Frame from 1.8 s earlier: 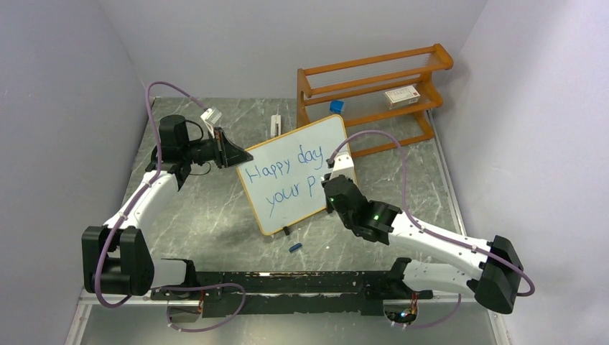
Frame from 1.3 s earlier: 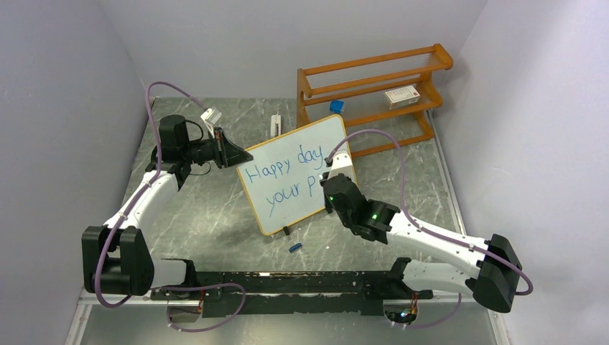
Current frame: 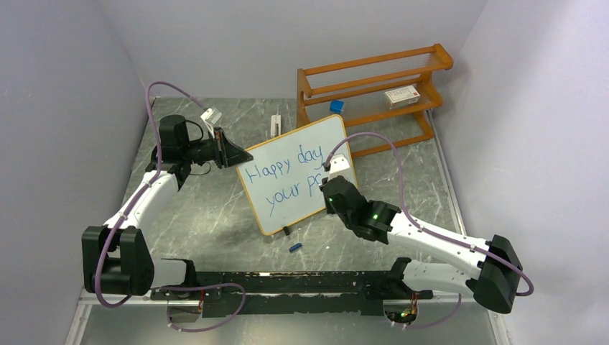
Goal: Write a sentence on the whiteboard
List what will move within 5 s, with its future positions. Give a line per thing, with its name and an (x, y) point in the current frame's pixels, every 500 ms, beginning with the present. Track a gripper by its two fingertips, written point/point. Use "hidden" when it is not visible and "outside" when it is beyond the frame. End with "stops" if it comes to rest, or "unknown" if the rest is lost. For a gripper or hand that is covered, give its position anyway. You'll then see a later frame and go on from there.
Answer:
white marker pen: (328, 190) (330, 186) (331, 184) (332, 186) (334, 188) (336, 186) stops
robot's right gripper: (326, 192)/(328, 191) (327, 187)/(329, 186) (327, 184)/(329, 183) (328, 189)/(329, 188) (330, 191)/(333, 190) (332, 187)/(334, 187) (330, 185)/(332, 184) (335, 180)/(337, 180) (334, 180)/(336, 180) (333, 179)/(335, 178) (333, 184)/(335, 183)

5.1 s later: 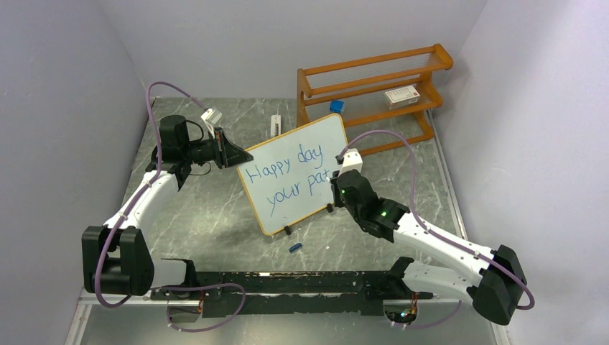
white marker pen: (338, 183) (341, 184) (343, 175) (343, 178) (343, 181) (344, 183) (344, 181) (345, 177) (347, 178) (349, 181) (351, 183)
robot's right gripper: (334, 185)/(336, 185) (338, 187)/(340, 187) (339, 174)/(341, 173) (335, 169)/(337, 168) (337, 180)/(339, 180) (339, 186)/(341, 185) (338, 183)/(340, 182) (338, 176)/(341, 176) (341, 177)/(343, 177) (343, 183)/(345, 183) (346, 183)/(348, 183)

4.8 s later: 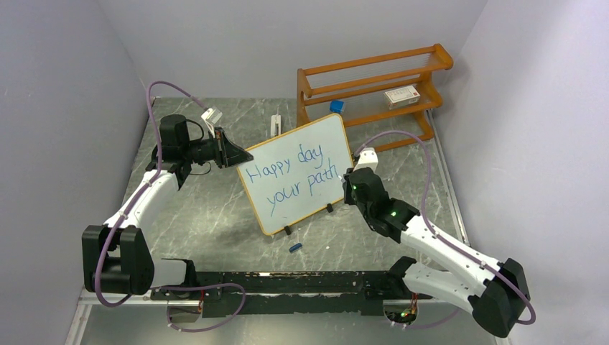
white marker pen: (351, 183) (350, 182) (353, 182) (360, 180) (362, 179) (368, 179) (373, 179) (378, 178) stops
robot's left gripper: (252, 157)/(253, 157) (252, 157)/(253, 157) (252, 157)/(252, 158) (249, 157)/(252, 159) (229, 144)/(246, 151) (236, 156)/(257, 166) (272, 192)/(289, 207) (292, 232)/(305, 247) (293, 242)/(301, 252) (294, 243)/(299, 250) (295, 245)/(297, 248)
robot's right gripper: (345, 184)/(347, 183) (345, 183)/(347, 183) (347, 181)/(349, 181) (355, 177)/(358, 177) (359, 177)/(361, 177) (364, 176)/(367, 176) (373, 177)/(375, 177) (378, 176)/(380, 176) stops

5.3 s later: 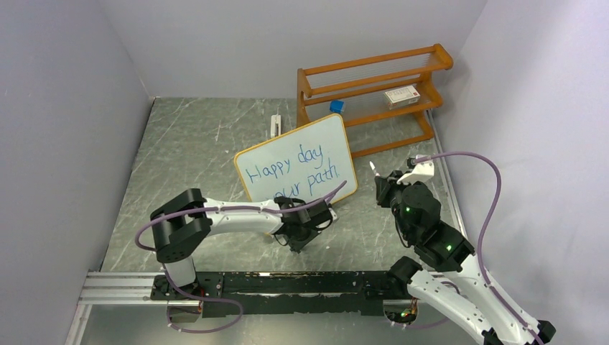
white marker pen: (380, 178) (374, 176) (360, 172) (342, 166) (325, 160) stops
robot's left gripper: (297, 245)/(299, 247) (302, 221)/(304, 223) (293, 164)/(294, 165) (291, 143)/(293, 142) (294, 134)/(294, 133) (297, 132)/(298, 131) stops
robot's right gripper: (379, 176)/(381, 176) (375, 175)/(377, 175) (353, 173)/(355, 172) (335, 170)/(337, 169) (330, 164)/(331, 162) stops

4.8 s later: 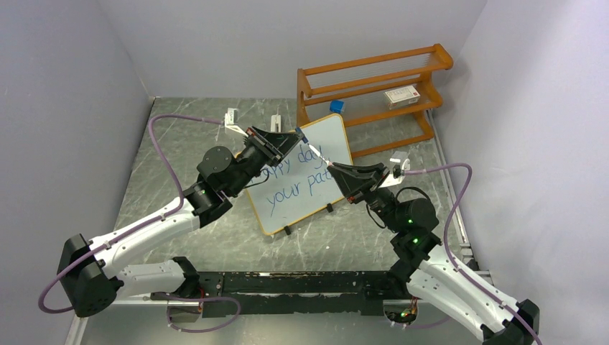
white marker pen: (324, 159) (324, 157) (324, 155) (324, 154) (324, 153) (324, 153) (323, 153) (322, 152) (321, 150) (319, 150) (341, 151)
blue marker cap: (303, 135) (304, 136) (306, 136) (307, 136) (307, 135) (306, 135) (306, 135) (306, 134) (304, 132) (302, 132) (331, 134)
robot's left gripper: (301, 133)/(301, 132) (302, 134)/(303, 133) (306, 137)/(306, 136) (307, 136)/(308, 135) (304, 139)/(307, 137) (302, 128)/(309, 124) (308, 128)/(308, 127) (307, 129)/(307, 128) (308, 127)/(308, 127) (299, 131)/(303, 130) (260, 122)/(278, 120)
robot's right gripper: (331, 164)/(332, 163) (330, 163)/(332, 162) (329, 162)/(331, 161) (325, 155)/(326, 154) (324, 153)/(325, 152) (324, 154)/(325, 152) (323, 154)/(324, 153) (321, 152)/(322, 150) (320, 147)/(321, 146) (318, 151)/(319, 150) (339, 151)/(341, 150)

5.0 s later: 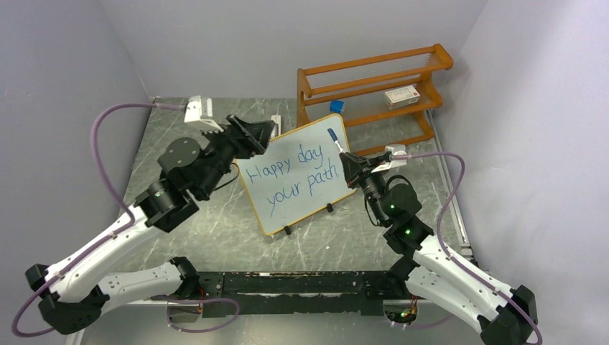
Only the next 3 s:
white marker pen: (343, 152) (371, 180) hidden (377, 206) stops
blue marker cap: (333, 134) (368, 167) hidden hidden hidden hidden (381, 192)
robot's left gripper: (252, 122)/(272, 120) (195, 144)/(228, 143) (167, 164)/(201, 159) (157, 169)/(190, 161) (147, 175)/(180, 168) (135, 187)/(166, 179) (140, 187)/(170, 180)
robot's right gripper: (343, 152)/(345, 152) (370, 178)/(372, 178) (383, 195)/(384, 196) (378, 196)/(387, 203) (388, 170)/(410, 185) (407, 167)/(438, 179) (408, 172)/(440, 182)

